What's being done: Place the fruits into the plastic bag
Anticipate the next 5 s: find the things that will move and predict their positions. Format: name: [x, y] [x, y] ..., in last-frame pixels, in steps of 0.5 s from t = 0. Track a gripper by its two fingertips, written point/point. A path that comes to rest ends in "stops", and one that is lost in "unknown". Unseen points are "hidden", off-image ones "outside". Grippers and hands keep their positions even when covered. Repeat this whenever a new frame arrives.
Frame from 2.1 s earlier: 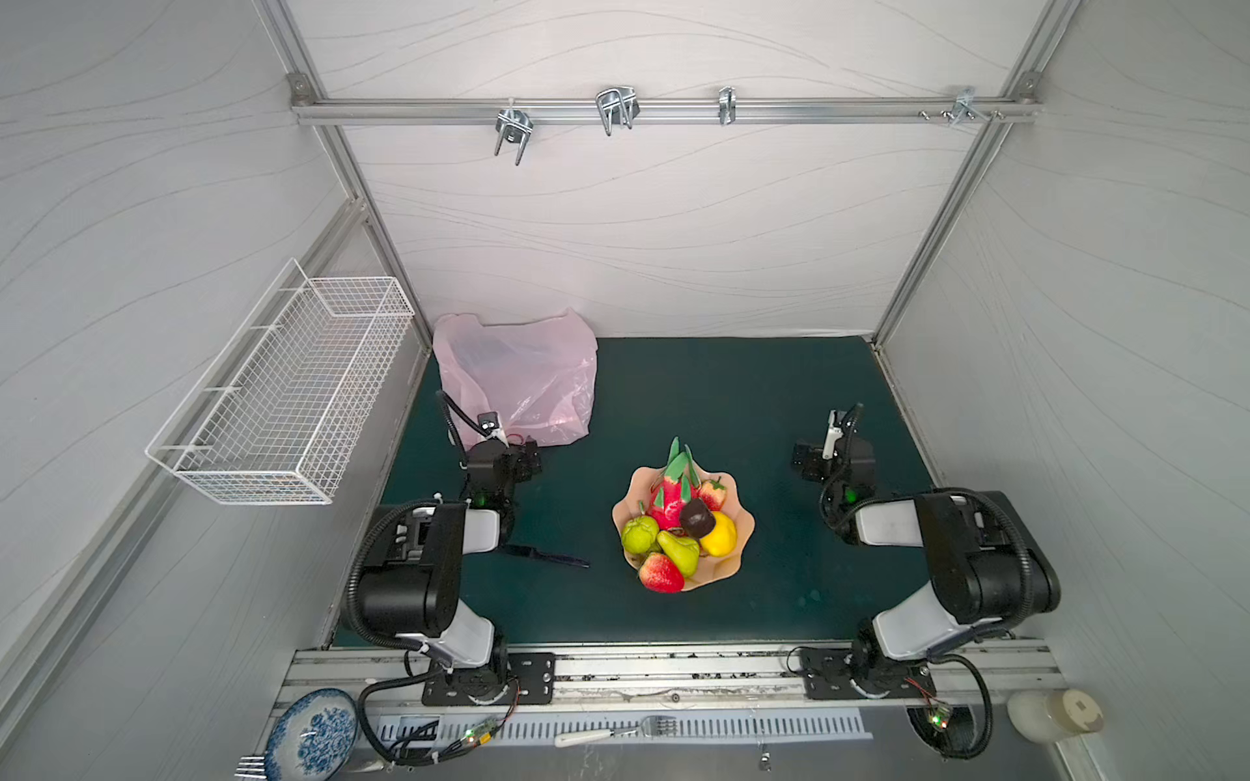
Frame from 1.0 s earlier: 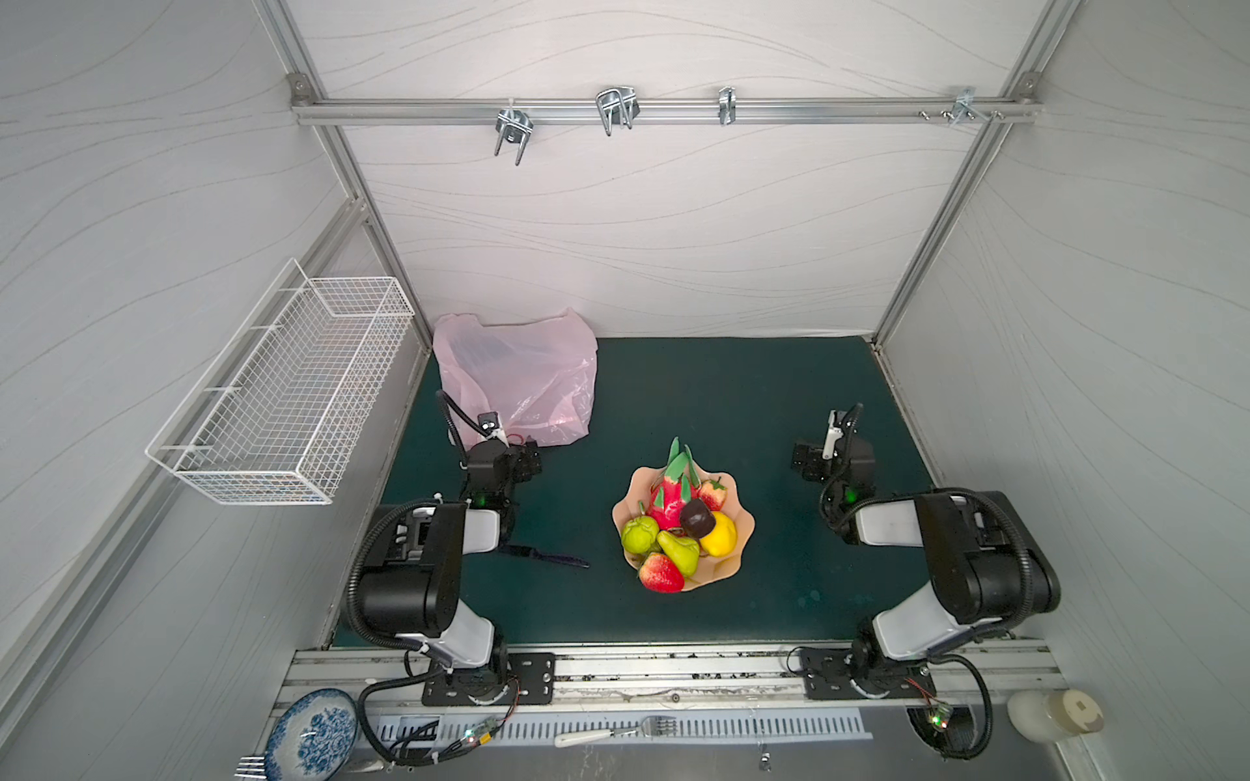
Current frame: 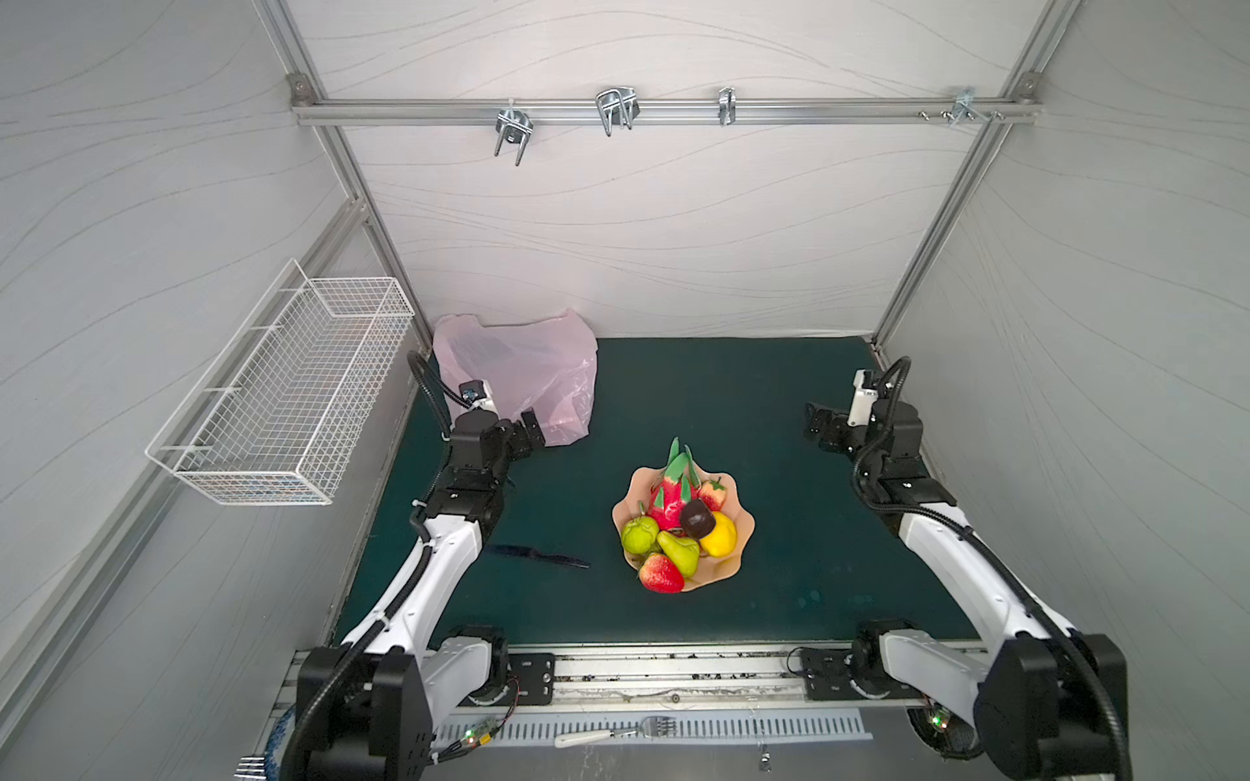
pink plastic bag: [518, 379] [518, 379] [518, 379] [518, 379] [517, 380] [526, 399] [540, 426] [536, 443] [547, 431] [586, 390] [595, 392]
robot's left gripper: [482, 423]/[532, 410] [528, 447]/[575, 436] [539, 466]/[584, 449] [552, 431]/[580, 401] [556, 428]/[577, 403] [566, 438]/[567, 437] [587, 487]/[589, 487] [581, 509]/[583, 509] [577, 517]/[579, 516] [533, 414]/[534, 414] [455, 425]/[480, 407]
robot's right gripper: [807, 405]/[856, 413] [777, 439]/[814, 445] [776, 462]/[811, 468] [776, 473]/[810, 477] [773, 466]/[802, 473] [727, 420]/[754, 430] [676, 362]/[700, 378] [610, 404]/[635, 421] [615, 407]/[616, 408] [666, 376]/[666, 377] [631, 430]/[644, 452]

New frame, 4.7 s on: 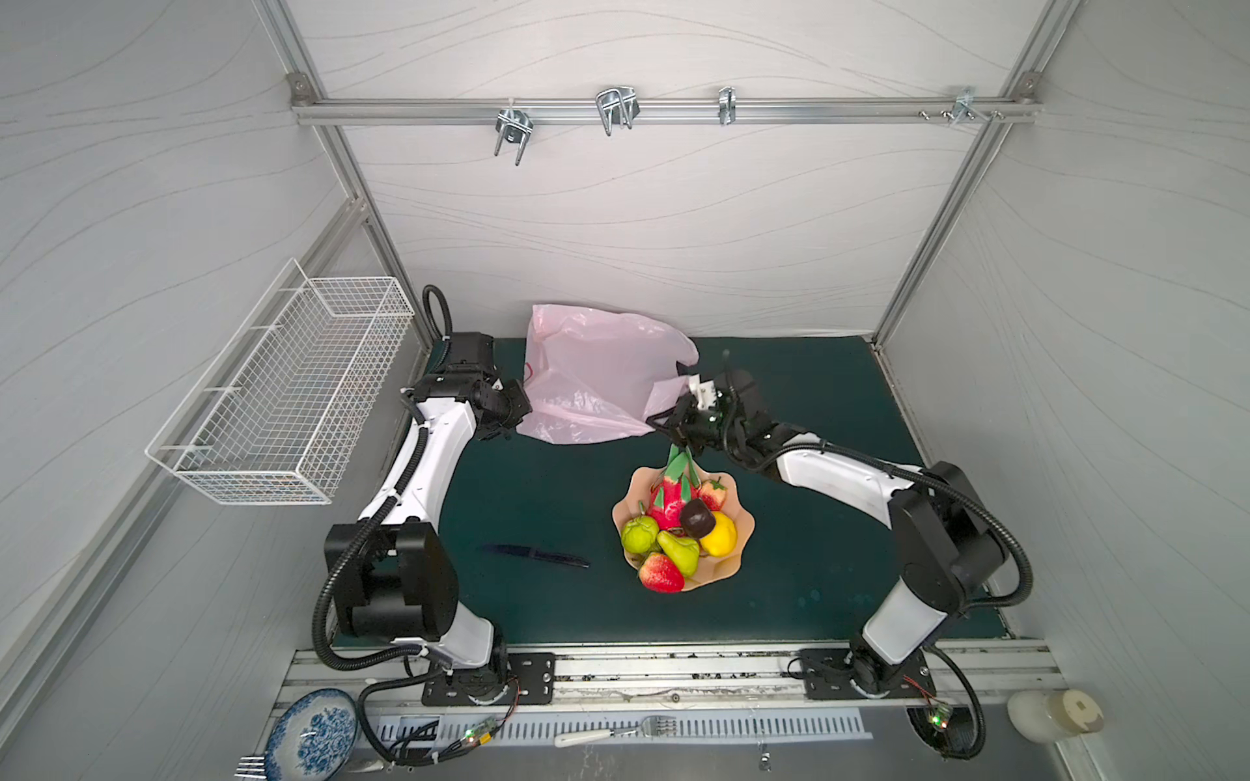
pink plastic bag: [602, 375] [591, 403] [590, 410] [591, 409] [584, 407] [567, 409] [558, 415] [575, 423] [583, 436] [589, 445] [592, 449]
robot's left gripper: [515, 415]/[517, 414] [469, 374]/[505, 355] [584, 353]/[631, 350] [640, 382]/[683, 396] [632, 407]/[659, 431] [605, 413]/[606, 414] [582, 395]/[584, 396] [574, 385]/[576, 385] [574, 393]/[576, 394] [581, 415]/[582, 416] [585, 417]/[587, 417]
robot's right gripper: [651, 418]/[652, 419] [629, 439]/[652, 471] [735, 405]/[762, 432] [746, 443]/[779, 468] [745, 443]/[776, 467] [741, 440]/[770, 466] [679, 423]/[704, 447] [654, 421]/[680, 444] [686, 438]/[721, 446] [693, 515]/[730, 510] [692, 516]/[725, 512]

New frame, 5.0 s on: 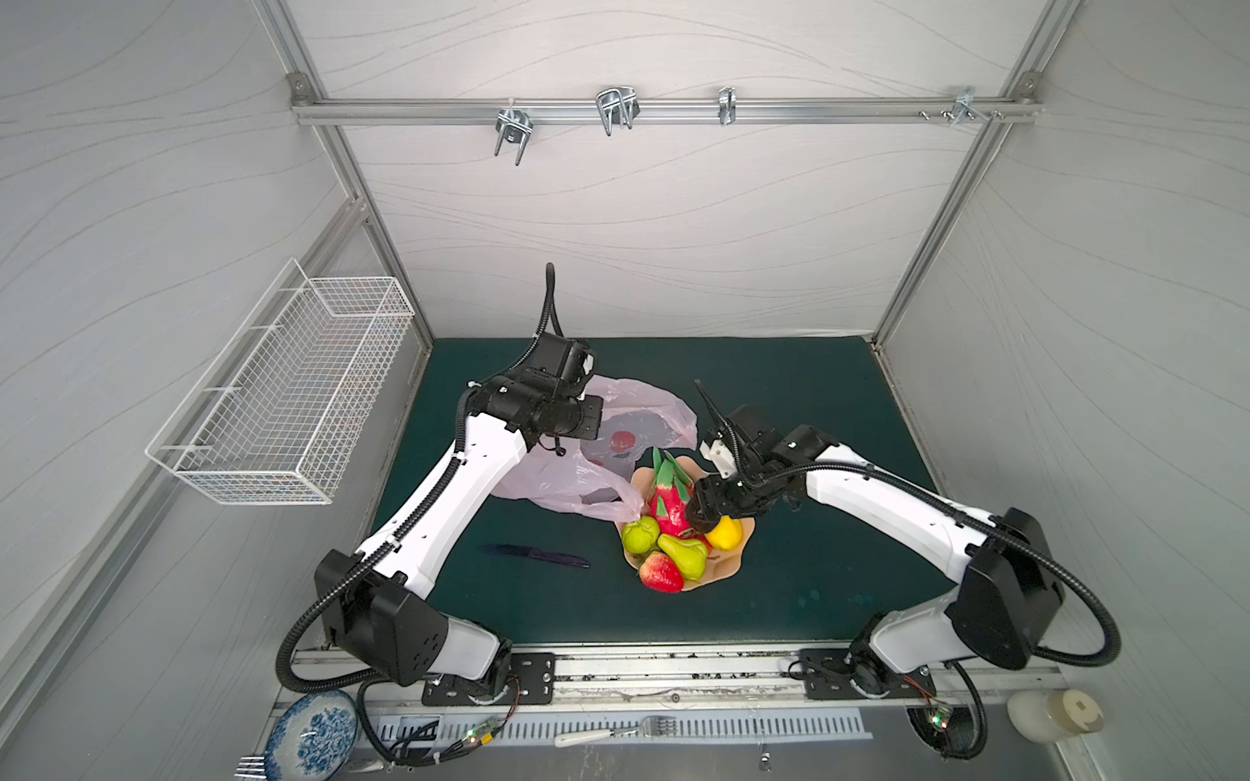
dark purple plum: [703, 514] [703, 514] [703, 513] [708, 505] [717, 482] [711, 478] [668, 474] [656, 474] [646, 456] [629, 445] hidden
robot's left gripper: [586, 417]/[587, 417] [586, 416]/[588, 416] [587, 416]/[589, 416] [588, 416]/[589, 417] [588, 417]/[590, 417] [589, 416]/[591, 416] [592, 415]/[593, 416] [595, 413]/[597, 413] [605, 412]/[607, 412] [615, 410]/[616, 411] [622, 414]/[623, 415]
robot's right gripper: [692, 516]/[723, 513] [689, 516]/[720, 514] [687, 518]/[721, 516] [695, 516]/[721, 514] [704, 489]/[729, 487] [698, 487]/[722, 486] [656, 484]/[677, 489] [643, 482]/[663, 491] [623, 465]/[641, 477] [598, 465]/[614, 479] [573, 461]/[588, 478]

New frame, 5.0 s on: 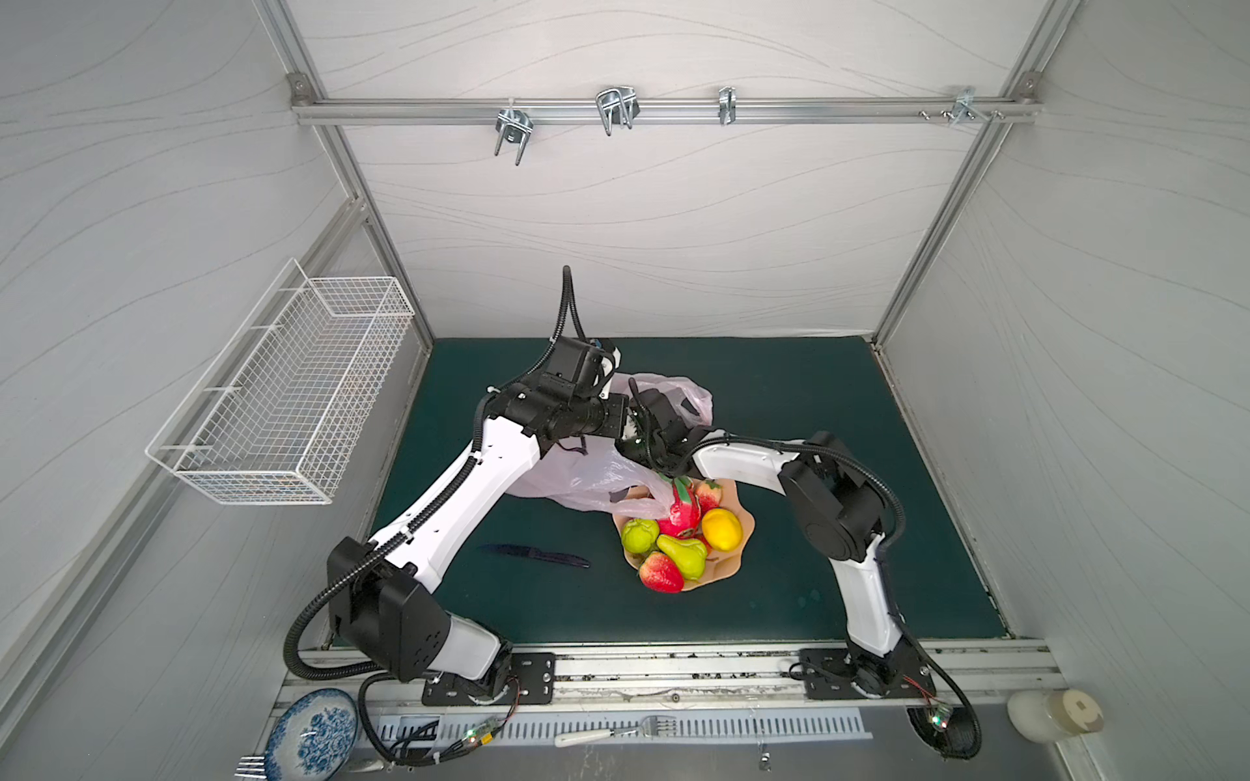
yellow lemon: [721, 529] [721, 532] [721, 534] [721, 535] [721, 535] [721, 535] [721, 535] hidden hidden [723, 515] [738, 490]
robot's right gripper: [572, 462]/[587, 479] [567, 458]/[589, 486] [589, 451]/[613, 482] [621, 445]/[650, 473] [669, 459]/[707, 474] [707, 516]/[752, 507] [706, 557]/[744, 530] [710, 557]/[743, 528] [711, 546]/[735, 524] [716, 533]/[741, 513] [729, 502]/[758, 490]

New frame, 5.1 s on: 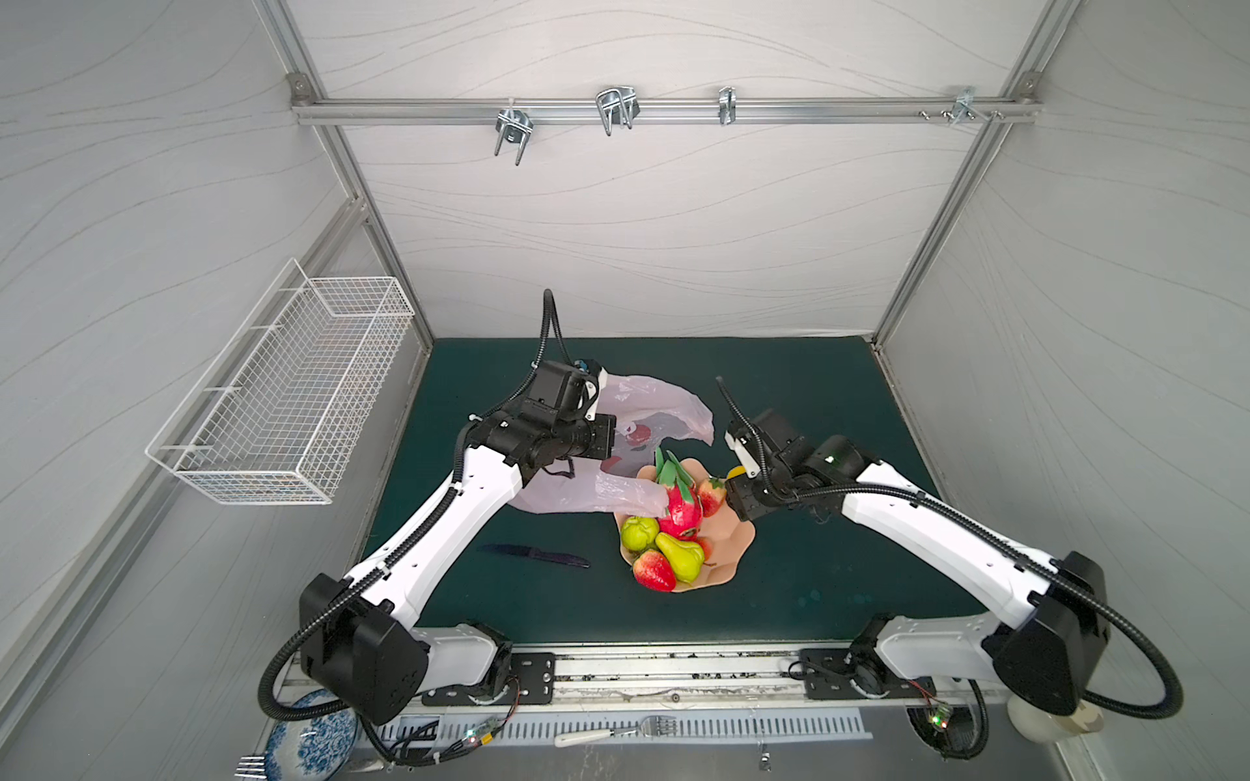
yellow lemon: [740, 486] [716, 480] [684, 477] [667, 472] [646, 461] hidden hidden hidden hidden hidden hidden
robot's right gripper: [730, 501]/[759, 489] [706, 483]/[731, 488] [669, 473]/[687, 488] [655, 469]/[672, 486] [628, 464]/[644, 482] [592, 460]/[608, 478] [577, 465]/[593, 485] [572, 455]/[598, 486] [584, 450]/[610, 481] [604, 452]/[633, 479] [632, 445]/[664, 467]

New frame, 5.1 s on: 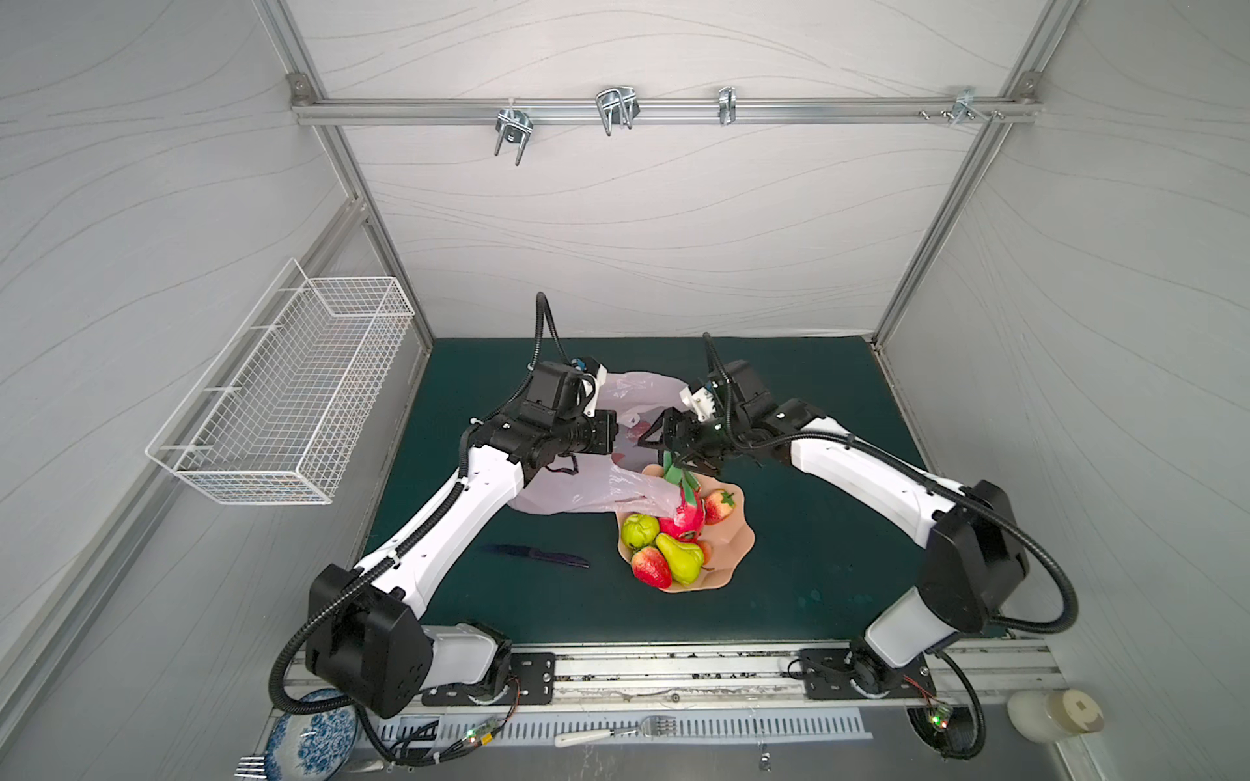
yellow-green pear: [682, 558] [682, 558] [682, 558] [682, 558] [682, 558] [682, 558] [682, 558] [682, 558] [688, 552] [699, 544] [707, 535]
robot's right gripper: [639, 443]/[673, 464] [678, 463]/[720, 470] [699, 487]/[744, 487] [691, 532]/[733, 520] [681, 562]/[717, 542] [672, 574]/[704, 551] [673, 570]/[702, 550] [675, 569]/[702, 550] [685, 562]/[707, 546] [698, 559]/[720, 543] [706, 542]/[729, 528]

